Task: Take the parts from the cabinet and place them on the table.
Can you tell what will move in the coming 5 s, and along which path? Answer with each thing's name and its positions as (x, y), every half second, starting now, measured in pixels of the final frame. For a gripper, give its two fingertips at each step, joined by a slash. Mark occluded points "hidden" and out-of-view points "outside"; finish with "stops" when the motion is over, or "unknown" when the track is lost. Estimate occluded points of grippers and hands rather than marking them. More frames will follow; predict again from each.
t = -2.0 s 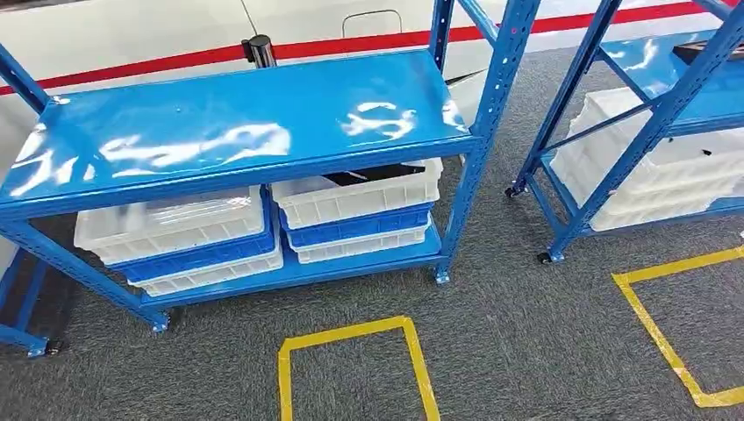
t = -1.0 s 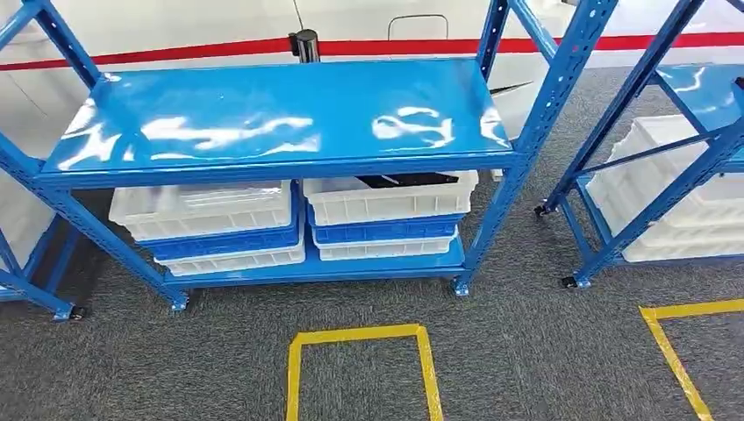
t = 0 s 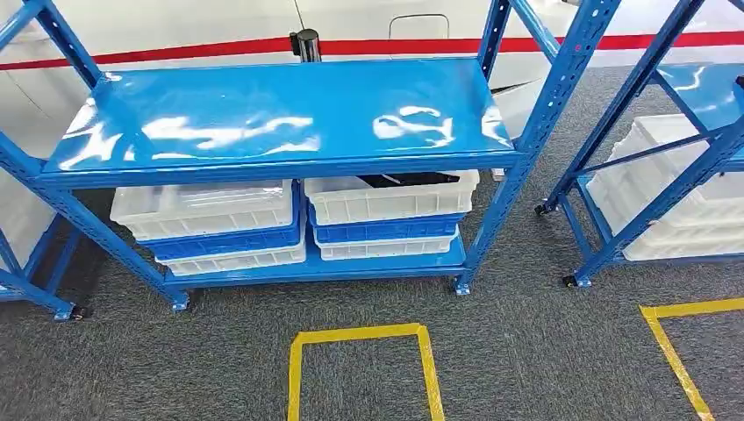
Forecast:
left gripper: outside outside outside outside (93, 418)/(142, 404) (93, 418)/(142, 404) (93, 418)/(142, 404) (183, 392)/(213, 387) outside outside outside
right gripper: outside outside outside (511, 383)/(502, 404) (523, 370)/(508, 391) (525, 371)/(510, 392) (525, 370)/(511, 391) (438, 343)/(429, 327) (511, 371)/(489, 377) outside outside

